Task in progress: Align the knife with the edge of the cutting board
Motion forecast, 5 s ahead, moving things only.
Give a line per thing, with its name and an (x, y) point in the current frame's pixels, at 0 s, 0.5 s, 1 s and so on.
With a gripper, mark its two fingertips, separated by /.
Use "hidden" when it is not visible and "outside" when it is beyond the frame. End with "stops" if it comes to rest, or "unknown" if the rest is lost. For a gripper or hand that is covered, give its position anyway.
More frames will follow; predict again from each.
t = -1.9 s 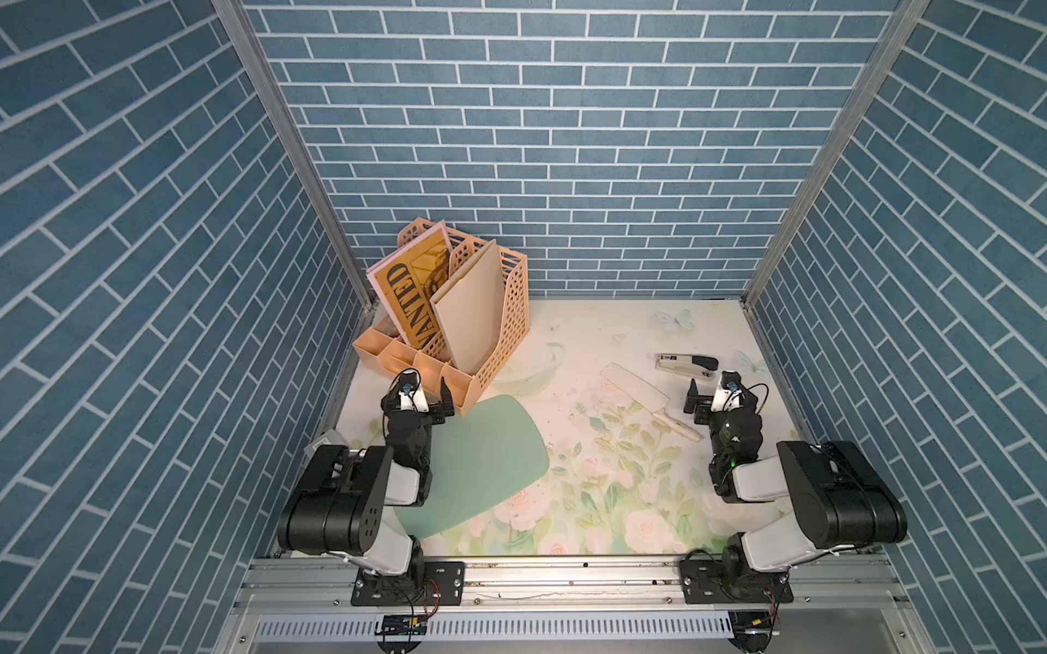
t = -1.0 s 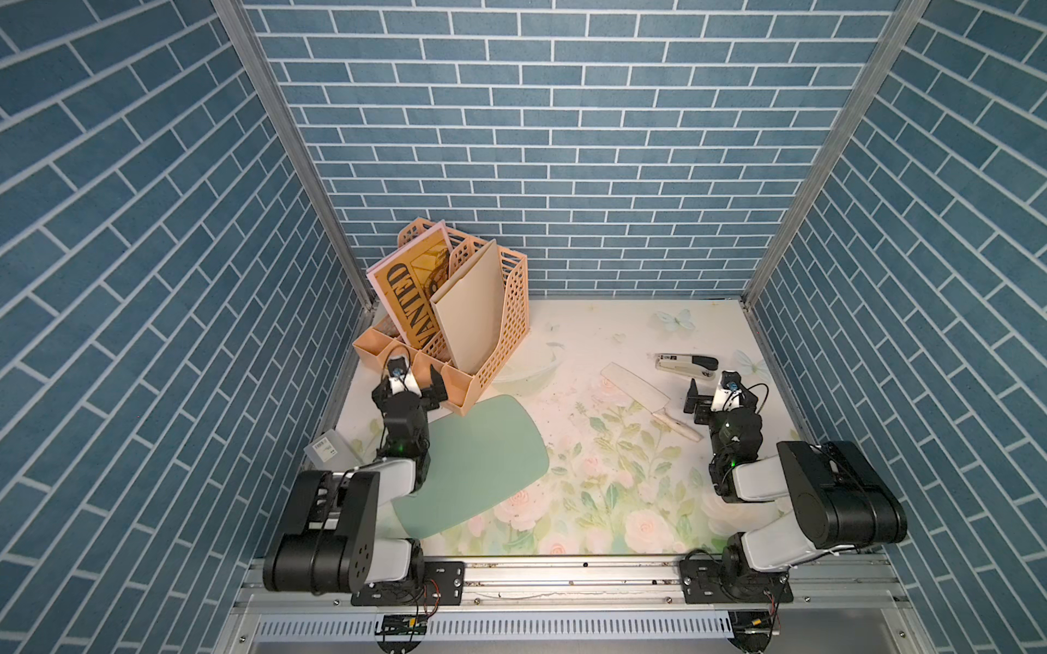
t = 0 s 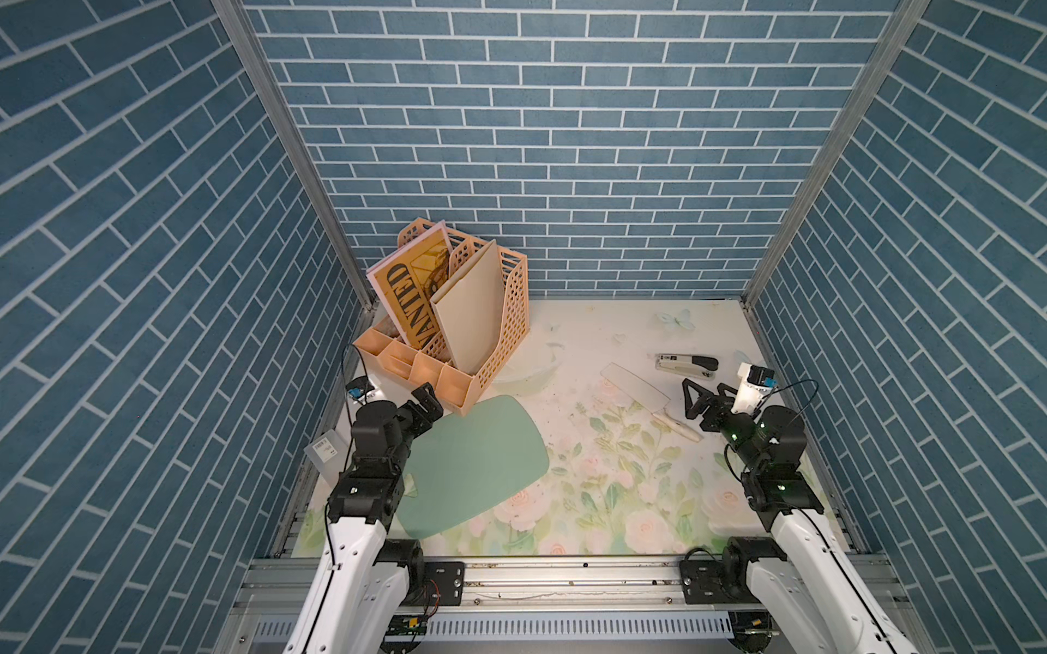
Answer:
green cutting board: (466, 463) (466, 463) (466, 463) (466, 463) (466, 463) (473, 459) (479, 455) (484, 451) (486, 451) (495, 448) (496, 450)
robot's left gripper: (392, 409)/(429, 385) (415, 438)/(445, 416) (415, 470)/(448, 440) (414, 488)/(449, 458) (416, 486)/(451, 458) (416, 484)/(452, 457) (425, 472)/(459, 446) (431, 470)/(464, 444) (434, 468)/(467, 443) (442, 468)/(474, 443) (444, 474)/(477, 449)
robot's right gripper: (686, 380)/(719, 385) (627, 406)/(652, 402) (550, 435)/(577, 428) (532, 432)/(562, 430) (518, 438)/(547, 439) (511, 433)/(539, 435) (493, 429)/(518, 432) (524, 432)/(555, 433) (510, 436)/(538, 439) (538, 423)/(567, 427) (537, 423)/(566, 426)

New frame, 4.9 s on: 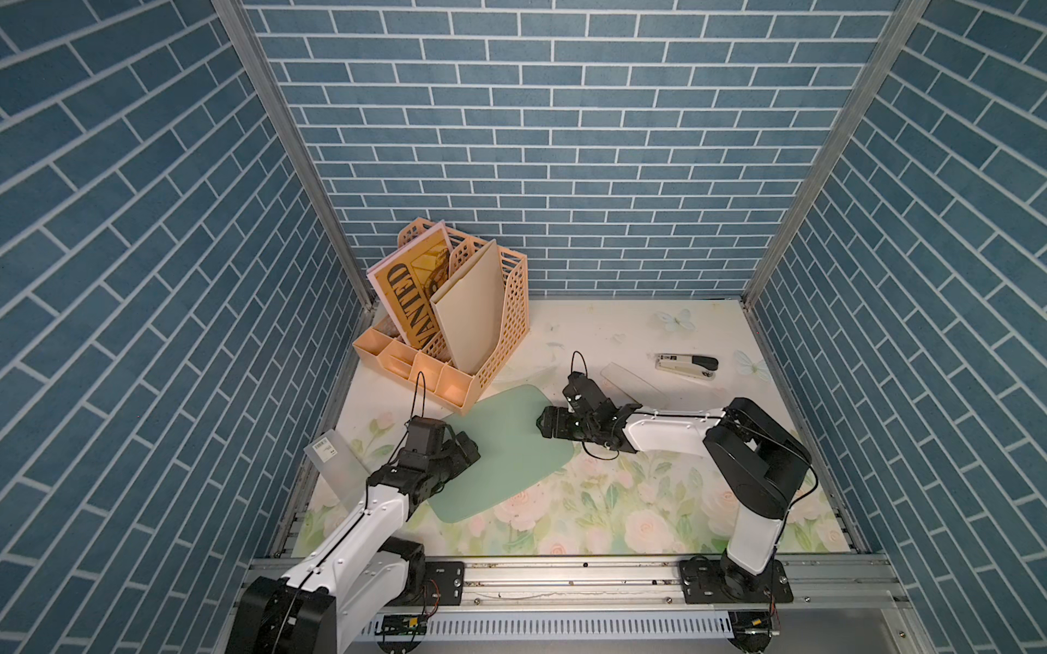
green cutting board: (496, 450) (496, 451) (504, 446) (514, 440) (517, 438) (517, 445) (525, 449) (538, 446) (551, 440) (558, 437) (560, 437)
robot's left gripper: (444, 472)/(476, 446) (421, 476)/(456, 446) (426, 477)/(460, 450) (445, 468)/(476, 444) (446, 468)/(478, 444) (443, 467)/(476, 444) (450, 461)/(484, 440) (464, 451)/(500, 435) (478, 447)/(514, 433) (484, 441)/(520, 427) (489, 430)/(525, 416)
robot's right gripper: (537, 423)/(566, 427) (541, 418)/(571, 421) (537, 422)/(567, 423) (532, 423)/(562, 424) (561, 409)/(591, 414) (559, 427)/(588, 428) (572, 452)/(602, 451) (583, 450)/(614, 451) (596, 437)/(626, 442) (602, 434)/(633, 441) (604, 431)/(634, 438)

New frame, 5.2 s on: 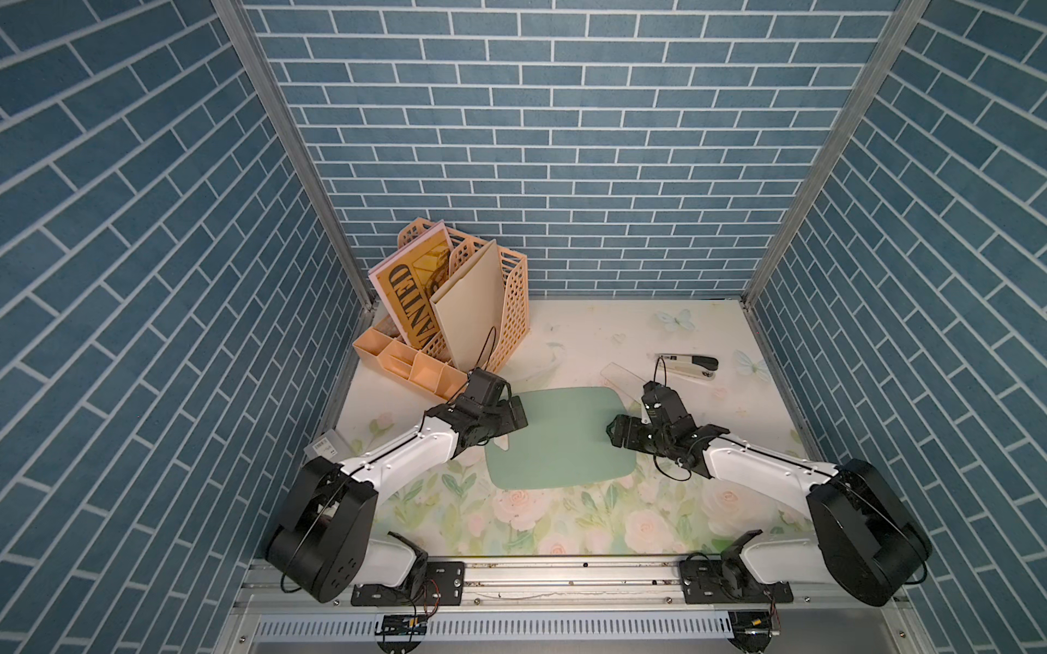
robot's left gripper: (486, 425)/(523, 412) (479, 448)/(516, 434) (482, 440)/(518, 427) (481, 439)/(517, 426) (481, 439)/(517, 426) (481, 441)/(517, 428) (481, 441)/(517, 428) (482, 442)/(517, 428) (486, 449)/(523, 437) (487, 446)/(524, 434) (486, 434)/(523, 423)

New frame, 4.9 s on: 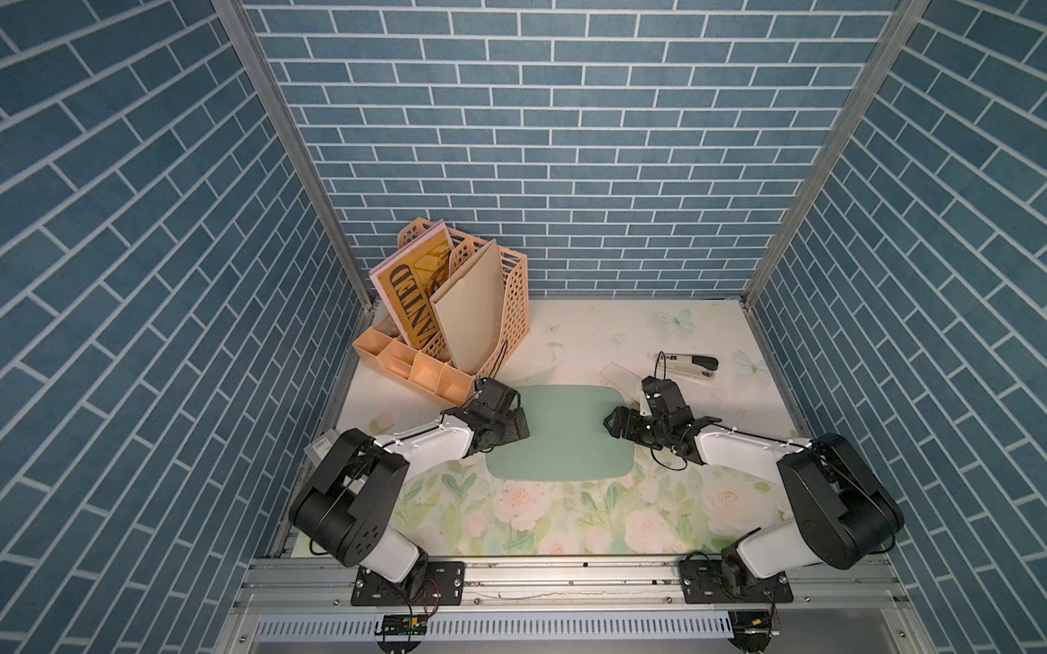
robot's left gripper: (486, 436)/(523, 425) (487, 431)/(524, 420) (489, 430)/(526, 419) (488, 430)/(525, 419) (485, 425)/(521, 413) (473, 405)/(511, 393) (464, 410)/(504, 400) stops
robot's right gripper: (604, 423)/(632, 432) (605, 420)/(632, 430) (606, 418)/(634, 428) (606, 418)/(634, 427) (607, 417)/(638, 427) (626, 380)/(656, 384) (649, 396)/(683, 394) (648, 415)/(677, 412) stops

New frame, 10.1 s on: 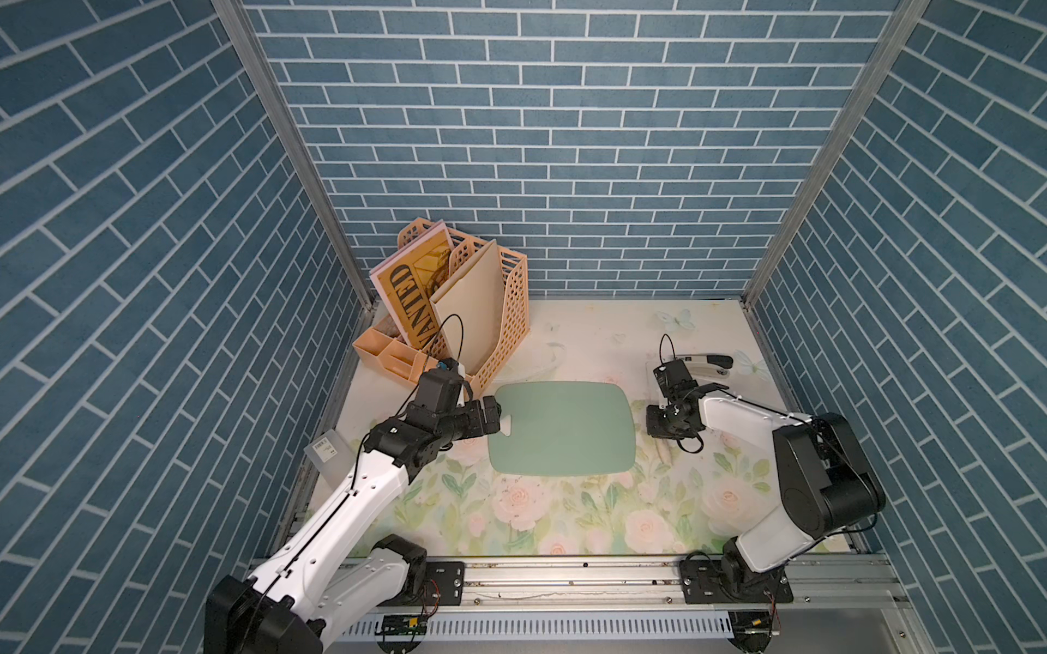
white knife: (658, 404) (648, 402) (630, 407) (617, 414) (610, 424) (612, 434) (615, 438) (615, 440) (616, 444) (617, 452) (617, 456)
robot's right gripper: (653, 430)/(661, 431) (645, 426)/(653, 426) (626, 430)/(635, 431) (614, 436)/(622, 436) (606, 445)/(615, 445) (606, 458)/(615, 458) (608, 464)/(617, 463) (608, 465)/(617, 465) (608, 465)/(617, 466) (611, 471)/(620, 471) (608, 476)/(617, 476)

